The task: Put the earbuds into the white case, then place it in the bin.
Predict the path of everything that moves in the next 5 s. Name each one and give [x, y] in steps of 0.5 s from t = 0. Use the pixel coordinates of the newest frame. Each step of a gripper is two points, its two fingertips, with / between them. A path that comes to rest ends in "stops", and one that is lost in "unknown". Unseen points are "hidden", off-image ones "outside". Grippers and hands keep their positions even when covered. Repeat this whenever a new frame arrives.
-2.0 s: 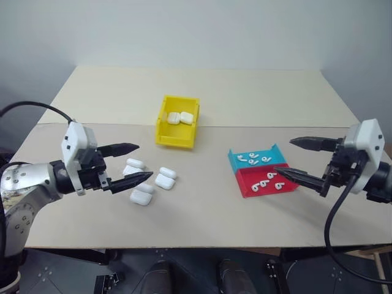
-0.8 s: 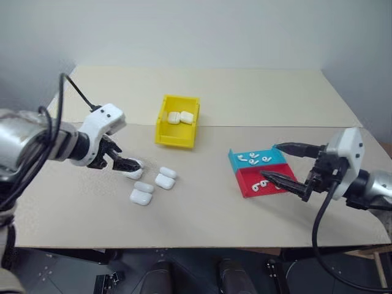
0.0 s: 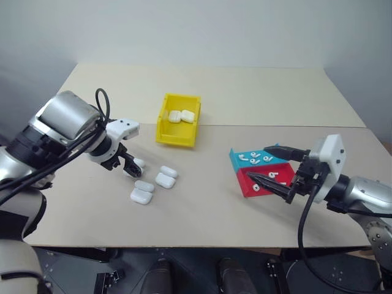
white earbud charging case: [134, 169] [134, 169] [134, 169] [134, 168] [132, 168] [121, 123] [183, 111] [212, 129] [209, 133] stops
left gripper: [141, 175]/[124, 158] [146, 176]/[124, 164] [146, 176]/[124, 167] [145, 176]/[125, 167] [140, 175]/[124, 167] [135, 132]/[119, 126] [195, 127]/[182, 111] [224, 151]/[211, 127] [223, 154]/[209, 130] stops
right gripper: [246, 173]/[263, 149] [243, 176]/[261, 151] [243, 178]/[260, 153] [244, 184]/[258, 156] [244, 188]/[257, 159] [251, 182]/[263, 153] [255, 175]/[268, 145] [273, 183]/[276, 154] [268, 185]/[262, 167] [260, 190]/[252, 173] [256, 192]/[249, 176]

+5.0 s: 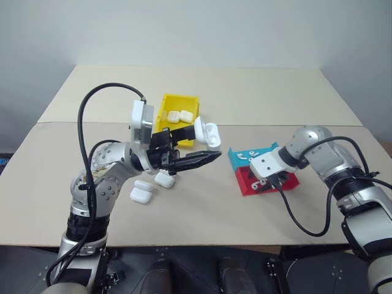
white earbud charging case: [208, 133] [207, 134] [210, 136] [215, 136] [218, 136] [217, 135] [208, 134] [204, 135] [202, 136] stops
white earbud: [255, 186] [254, 181] [247, 157] [232, 137] [221, 124] [221, 129] [211, 128] [208, 129] [205, 129] stops
left gripper: [222, 153]/[207, 130] [221, 154]/[206, 131] [223, 156]/[209, 132] [226, 156]/[213, 132] [228, 157]/[217, 132] [227, 156]/[216, 131] [219, 154]/[207, 130] [217, 154]/[204, 131] [214, 155]/[201, 132] stops
right gripper: [256, 192]/[249, 176] [253, 186]/[251, 176] [243, 161]/[244, 152] [227, 140]/[231, 132] [216, 126]/[221, 118] [219, 137]/[225, 118] [244, 141]/[246, 124] [241, 152]/[239, 140] [237, 161]/[235, 153] [240, 160]/[236, 153] [237, 146]/[238, 139]

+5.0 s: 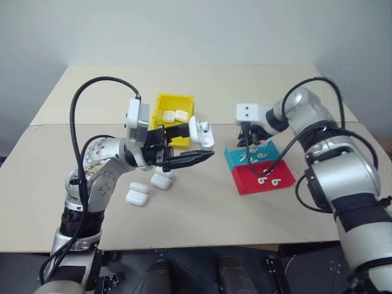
white earbud: [251, 160] [251, 160] [251, 160] [251, 160] [251, 160] [251, 160] [251, 160] [251, 160] [251, 159] [251, 159] [251, 149]
right gripper: [237, 146]/[238, 139] [254, 157]/[251, 146] [251, 161]/[249, 150] [251, 161]/[249, 151] [250, 151]/[250, 139] [251, 152]/[249, 144] [249, 161]/[243, 155] [249, 162]/[241, 159] [251, 162]/[246, 157] [252, 162]/[247, 157] [251, 152]/[249, 147]

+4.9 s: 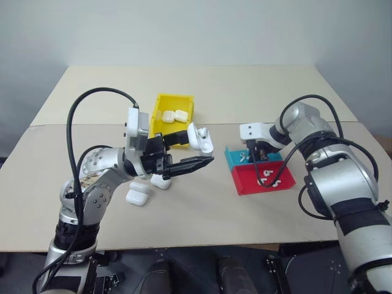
white earbud charging case: [200, 139] [209, 132] [223, 134] [223, 135] [223, 136] [227, 136] [235, 137] [241, 141] [227, 120] [184, 90] [187, 124]
white earbud: [203, 133] [211, 126] [227, 127] [227, 129] [226, 130] [230, 130] [237, 131] hidden hidden hidden hidden
white earbud: [250, 158] [257, 115] [231, 115] [229, 127] [228, 138] [232, 141] [240, 143] hidden hidden hidden hidden
white earbud: [243, 157] [248, 158] [247, 158] hidden hidden hidden [247, 158] [249, 159] stops
left gripper: [214, 158]/[200, 136] [222, 151]/[208, 129] [235, 154]/[221, 129] [234, 155]/[221, 131] [234, 156]/[222, 133] [237, 156]/[226, 132] [245, 156]/[234, 132] [249, 156]/[238, 134] [238, 133]/[222, 116] [192, 96]/[177, 91] [195, 115]/[175, 115]
right gripper: [251, 161]/[247, 156] [254, 118]/[257, 111] [228, 117]/[234, 110] [226, 129]/[230, 120] [223, 141]/[226, 130] [224, 140]/[227, 127] [228, 124]/[230, 120] [220, 138]/[221, 134] [239, 110]/[241, 107] [253, 121]/[255, 119] [249, 137]/[251, 135]

